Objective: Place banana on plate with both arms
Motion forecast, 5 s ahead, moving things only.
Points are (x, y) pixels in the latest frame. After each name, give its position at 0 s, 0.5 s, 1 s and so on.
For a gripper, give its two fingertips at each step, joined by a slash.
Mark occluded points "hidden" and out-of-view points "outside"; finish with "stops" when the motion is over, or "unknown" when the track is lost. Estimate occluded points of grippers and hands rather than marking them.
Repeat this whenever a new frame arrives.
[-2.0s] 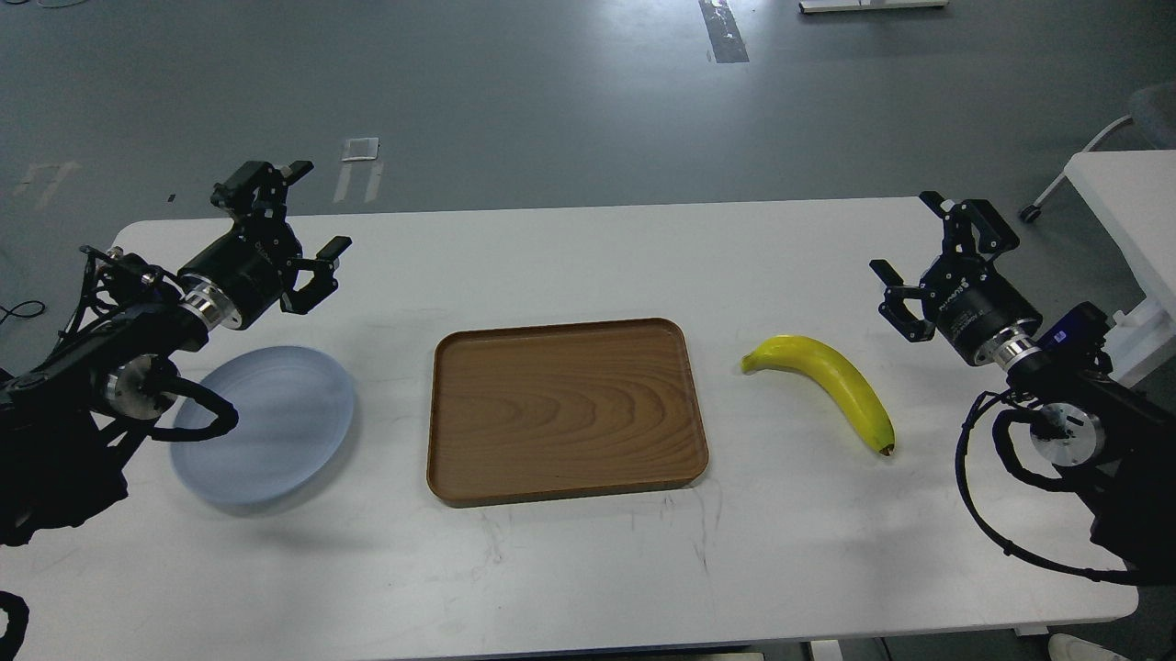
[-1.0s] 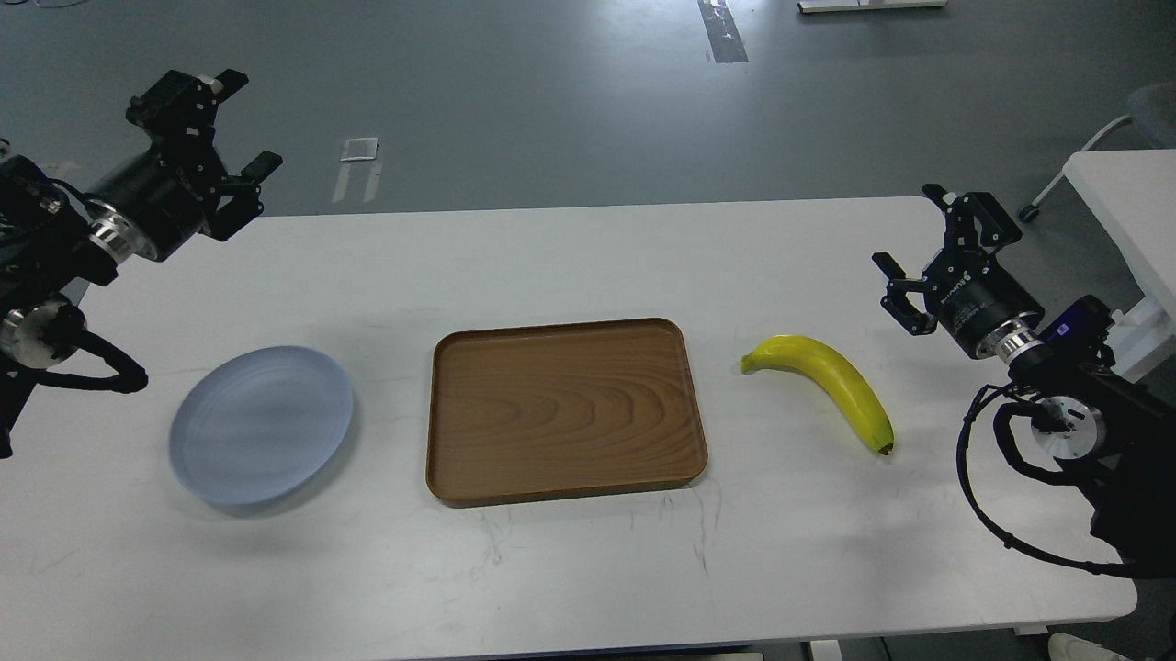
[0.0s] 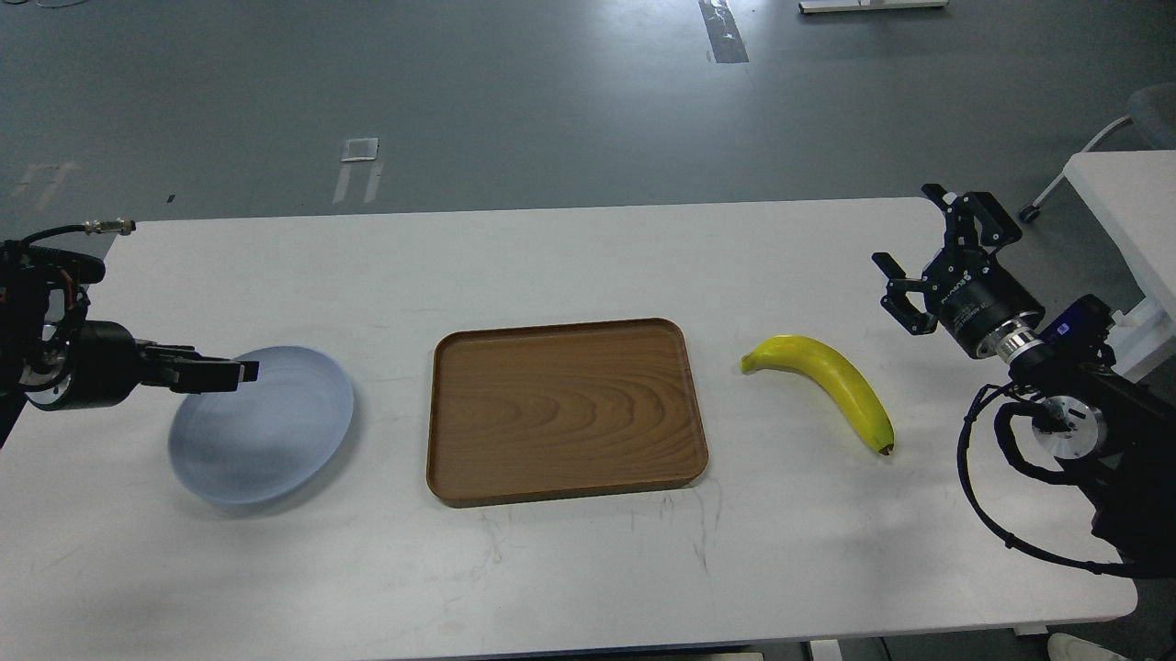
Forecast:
light blue plate: (263, 424) (263, 424) (263, 424) (279, 420) (307, 358) (422, 291) (576, 371) (571, 391) stops
robot's left gripper: (250, 367)/(191, 356) (206, 401)/(144, 399) (218, 406)/(182, 407) (198, 407)/(198, 407) (215, 334)/(215, 334) (361, 237)/(361, 237) (524, 313)/(524, 313) (516, 335)/(516, 335) (518, 346)/(507, 342) (558, 280)/(504, 277) (483, 37)/(499, 119)
robot's right gripper: (932, 189)/(883, 252) (934, 189)/(884, 251) (934, 189)/(884, 252) (933, 190)/(883, 253) (937, 188)/(888, 251) (939, 187)/(889, 250) (949, 183)/(898, 246) (954, 183)/(903, 246) (953, 184)/(902, 247) (961, 171)/(911, 236) (885, 80)/(875, 153)

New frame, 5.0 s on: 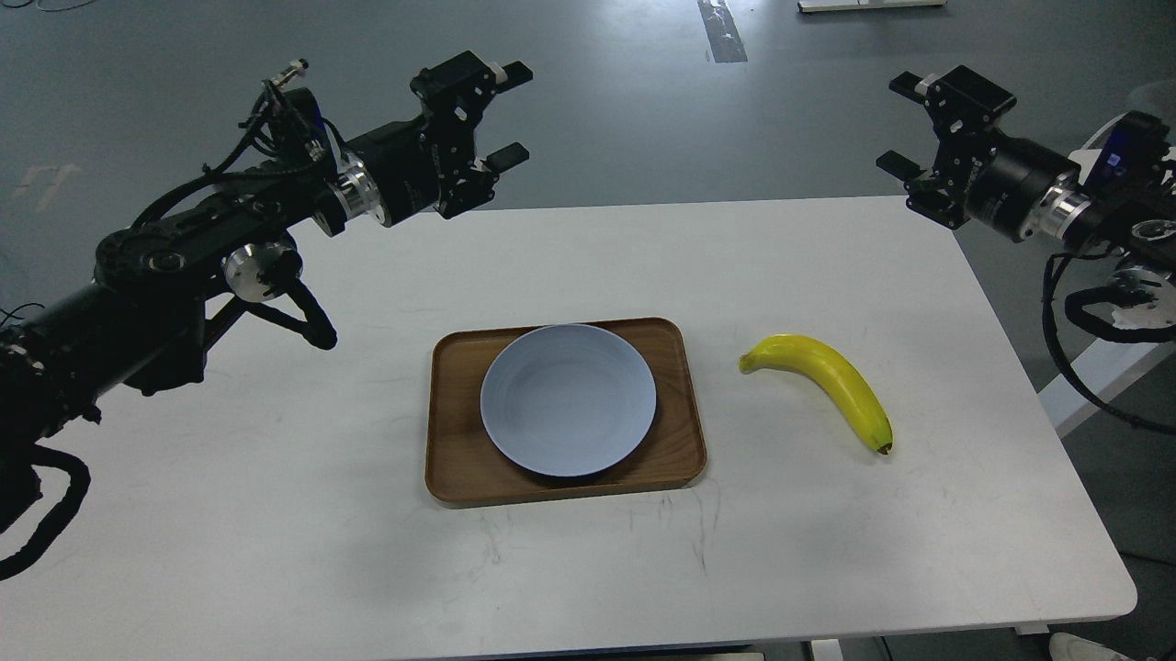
yellow banana: (829, 382) (829, 382) (829, 382) (829, 382) (824, 381) (820, 380) (767, 266) (613, 329) (585, 372) (579, 383) (579, 384)
robot's left gripper: (492, 42)/(505, 123) (349, 75)/(394, 150) (348, 76)/(392, 150) (347, 77)/(390, 151) (340, 76)/(383, 151) (337, 75)/(380, 150) (325, 70)/(370, 145) (309, 67)/(354, 142) stops
robot's right gripper: (891, 79)/(879, 153) (810, 223)/(855, 243) (797, 338)/(852, 319) (794, 373)/(848, 351) (800, 391)/(847, 374) (817, 384)/(831, 379) (775, 274)/(791, 267) (608, 335)/(624, 326) (580, 379)/(600, 369) (576, 381)/(623, 359) (664, 190)/(707, 218)

